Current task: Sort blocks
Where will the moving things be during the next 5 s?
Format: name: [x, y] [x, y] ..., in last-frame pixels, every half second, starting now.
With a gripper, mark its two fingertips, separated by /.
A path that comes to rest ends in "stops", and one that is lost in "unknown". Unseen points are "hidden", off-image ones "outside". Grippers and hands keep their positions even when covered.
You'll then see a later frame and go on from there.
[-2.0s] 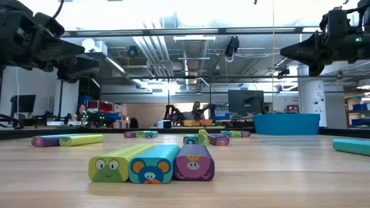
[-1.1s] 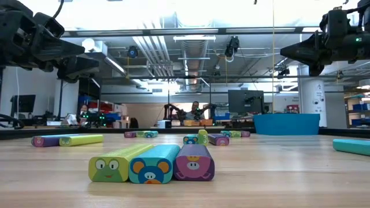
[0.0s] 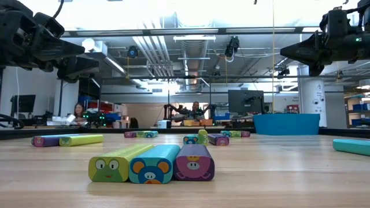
left gripper: [99, 64]/[85, 50] [99, 64]/[85, 50] [102, 58]/[88, 44] [91, 20]/[65, 7] [82, 3]/[54, 0] [81, 3]/[59, 0] [80, 19]/[70, 0] [84, 31]/[79, 9] [90, 38]/[81, 16] [91, 36]/[83, 13] [94, 37]/[84, 15]
right gripper: [280, 51]/[281, 53] [281, 42]/[282, 43] [284, 21]/[285, 23] [291, 3]/[291, 4] [284, 0]/[284, 0] outside outside outside outside [267, 0]/[268, 1] [232, 6]/[233, 8]

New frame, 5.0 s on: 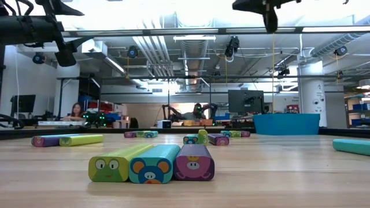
left gripper: [94, 37]/[84, 15] [95, 39]/[88, 17] [98, 42]/[93, 20] [100, 46]/[97, 23] [99, 49]/[97, 26] [98, 52]/[98, 29] [109, 22]/[113, 12] [115, 4]/[123, 1] [106, 20]/[117, 6] [99, 36]/[111, 28] [95, 49]/[106, 46]
right gripper: [232, 6]/[233, 8] [223, 17]/[223, 18] [217, 16]/[217, 18] [215, 3]/[216, 5] [215, 1]/[216, 2] [215, 0]/[216, 0] [224, 7]/[225, 8] [225, 22]/[226, 24] [205, 58]/[206, 59] [221, 84]/[223, 84] [231, 105]/[233, 105]

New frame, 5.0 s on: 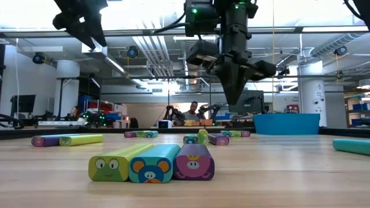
purple block: [218, 139] [218, 139] [218, 139] [218, 139] [223, 139] [225, 139] [231, 117] [248, 88] [267, 97] [274, 110] hidden
left gripper: [95, 49]/[106, 46] [91, 49]/[103, 45] [90, 46]/[102, 42] [92, 46]/[103, 42] [92, 46]/[103, 42] [92, 46]/[104, 42] [94, 46]/[105, 42] [97, 50]/[109, 46] [102, 54]/[114, 48] [104, 50]/[120, 41] [96, 49]/[113, 41]
right gripper: [231, 105]/[233, 105] [256, 107]/[259, 107] [230, 103]/[251, 109] [216, 122]/[240, 127] [212, 138]/[236, 140] [217, 142]/[236, 143] [228, 120]/[241, 119] [244, 90]/[256, 88] [263, 98]/[271, 97] [272, 106]/[281, 106] [261, 92]/[267, 92]

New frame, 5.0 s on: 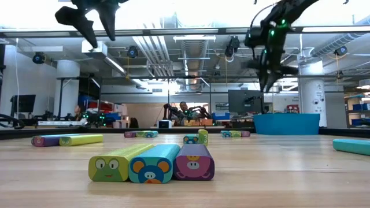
teal block: [56, 139] [56, 139] [56, 139] [56, 139] [56, 139] [53, 139] [51, 140] [49, 140] [50, 137] [40, 85] [20, 19]
left gripper: [96, 49]/[113, 41] [54, 61]/[75, 55] [38, 97]/[63, 94] [59, 128]/[83, 123] [63, 136]/[86, 137] [57, 139]/[77, 140] [59, 139]/[76, 140] [62, 140]/[74, 141] [65, 136]/[75, 138] [62, 90]/[69, 92] [51, 29]/[54, 32]
right gripper: [261, 92]/[267, 92] [244, 68]/[246, 68] [244, 68]/[246, 68] [245, 69]/[247, 69] [245, 69]/[247, 69] [244, 69]/[247, 69] [244, 69]/[247, 69] [244, 69]/[246, 69] [244, 69]/[246, 69] [243, 68]/[246, 69] [243, 66]/[245, 66]

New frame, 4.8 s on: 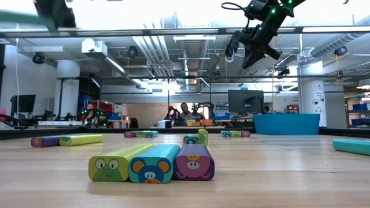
left gripper: [51, 29]/[54, 32] outside outside outside outside outside outside outside [87, 68]/[93, 55] [90, 72]/[97, 61] [95, 79]/[102, 70]
right gripper: [242, 68]/[245, 68] [245, 63]/[246, 64] [242, 49]/[245, 50] [239, 48]/[242, 48] [239, 48]/[241, 49] [203, 35]/[204, 36] [221, 36]/[223, 38] [240, 39]/[242, 40] [259, 42]/[262, 42] [287, 43]/[290, 44] [321, 44]/[324, 44]

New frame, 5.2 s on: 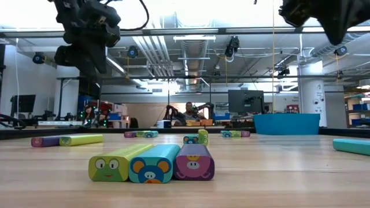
left gripper: [97, 82]/[105, 74] [101, 80]/[108, 72] [104, 78]/[112, 69] [104, 78]/[112, 69] [105, 79]/[113, 70] [105, 79]/[113, 71] [106, 79]/[114, 71] [106, 79]/[114, 72] [106, 79]/[114, 72] [106, 79]/[114, 71] [105, 77]/[114, 67]
right gripper: [334, 44]/[337, 44] outside outside [369, 118]/[369, 118] [369, 143]/[369, 144] outside outside outside outside outside [286, 32]/[290, 33]

